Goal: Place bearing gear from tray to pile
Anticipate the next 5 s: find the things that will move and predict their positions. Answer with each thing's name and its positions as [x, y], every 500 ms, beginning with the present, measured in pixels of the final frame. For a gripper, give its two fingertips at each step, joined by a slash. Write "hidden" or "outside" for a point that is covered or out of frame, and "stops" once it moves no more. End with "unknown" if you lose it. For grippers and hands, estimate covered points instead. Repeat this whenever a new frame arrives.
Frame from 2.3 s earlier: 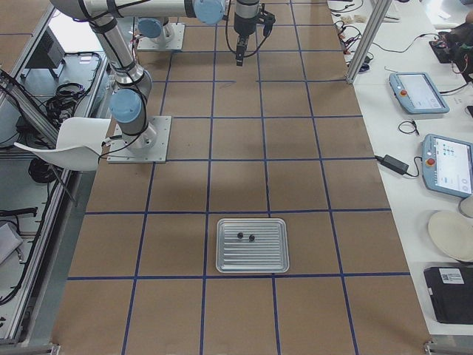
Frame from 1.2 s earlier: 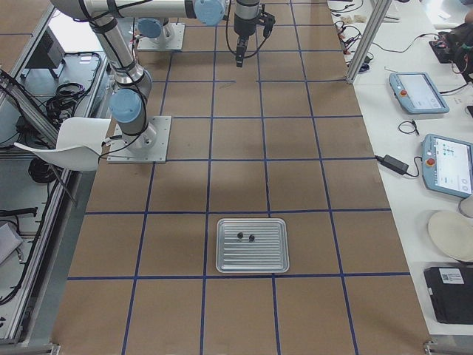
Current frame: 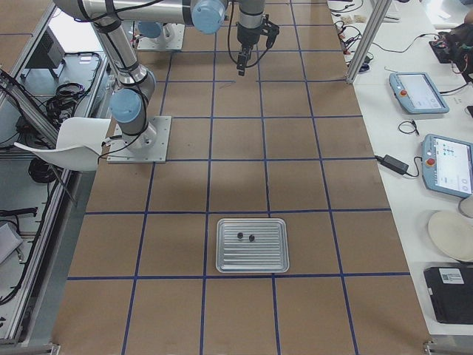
small black bearing gear: [252, 238] [252, 238] [252, 238] [252, 238] [252, 238] [252, 238] [252, 238] [252, 238] [252, 238] [254, 230] [263, 188]
robot's right gripper: [247, 59]/[241, 74] [250, 89]/[243, 106] [249, 134]/[243, 154] [247, 180]/[242, 203] [248, 211]/[244, 234] [253, 224]/[249, 245] [256, 228]/[252, 245] [256, 231]/[253, 244] [255, 233]/[253, 245] [251, 238]/[250, 244] [259, 219]/[258, 225]

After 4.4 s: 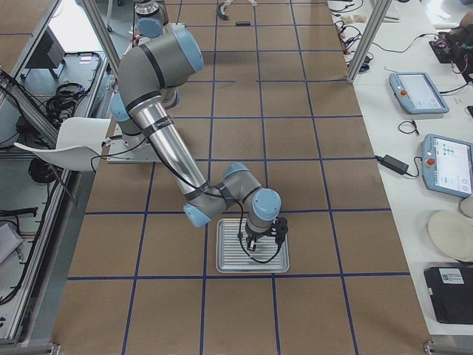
small black bearing gear: [252, 238] [261, 196] [271, 153] [273, 110] [266, 82] [255, 77] [248, 74] stops
robot's left gripper: outside outside outside outside outside outside outside outside [249, 11]/[252, 20] [251, 44]/[254, 53] [247, 64]/[251, 74]
robot's right gripper: [252, 238]/[251, 244] [257, 228]/[256, 233] [272, 164]/[271, 169] [275, 102]/[273, 105] [268, 73]/[267, 76] [256, 68]/[255, 71] [248, 72]/[247, 75] [256, 64]/[251, 73] [272, 74]/[266, 87] [271, 107]/[266, 124] [254, 151]/[253, 173]

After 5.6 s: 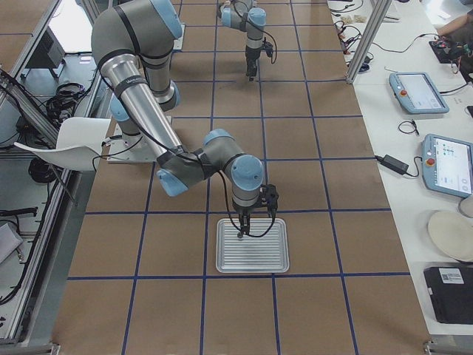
small black bearing gear: [248, 74] [248, 74] [248, 72] [258, 51] [267, 32] hidden hidden hidden hidden hidden hidden
small black bearing gear: [240, 235] [240, 235] [240, 235] [240, 235] [241, 235] [243, 231] [246, 227] [249, 204] [252, 149] [255, 94] [249, 73]
robot's left gripper: [248, 70]/[251, 80] [247, 75]/[248, 79] [248, 73]/[249, 76] [260, 53]/[261, 57] [264, 30]/[265, 33] [260, 13]/[260, 15] [252, 8]/[252, 10] [250, 8]/[250, 12] [252, 1]/[251, 9] outside/[257, 4] outside
robot's right gripper: [243, 205]/[244, 229] [247, 222]/[248, 245] [247, 225]/[246, 245] [245, 231]/[244, 241] [242, 232]/[242, 241] [242, 233]/[241, 240] [240, 231]/[240, 237] [255, 191]/[255, 196] [270, 123]/[269, 127] [263, 79]/[261, 82] [250, 70]/[248, 73]

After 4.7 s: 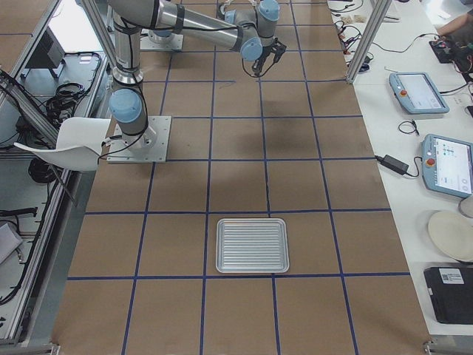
small black bearing gear: [256, 74] [245, 72] [242, 73] [242, 75] [242, 75] [242, 75] [242, 75] hidden hidden hidden hidden
robot's left gripper: outside/[260, 2] outside outside outside outside [254, 15]/[257, 25] [249, 47]/[252, 58] [242, 63]/[245, 74] [239, 66]/[241, 78] [239, 68]/[241, 80] [241, 72]/[242, 79]
robot's right gripper: [258, 72]/[257, 75] [246, 69]/[244, 72] [242, 69]/[240, 73] [249, 65]/[243, 76] [260, 69]/[255, 83] [251, 68]/[247, 83] [248, 59]/[245, 74] [247, 58]/[245, 73] [242, 62]/[240, 76] stops

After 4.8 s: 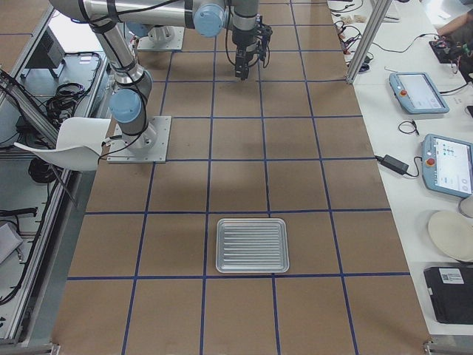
robot's left gripper: [241, 70]/[242, 80] [242, 73]/[242, 77] [254, 57]/[255, 61] [257, 27]/[258, 30] [252, 9]/[252, 12] [247, 7]/[247, 10] [247, 8]/[247, 11] [248, 4]/[247, 11] outside/[250, 3] outside outside

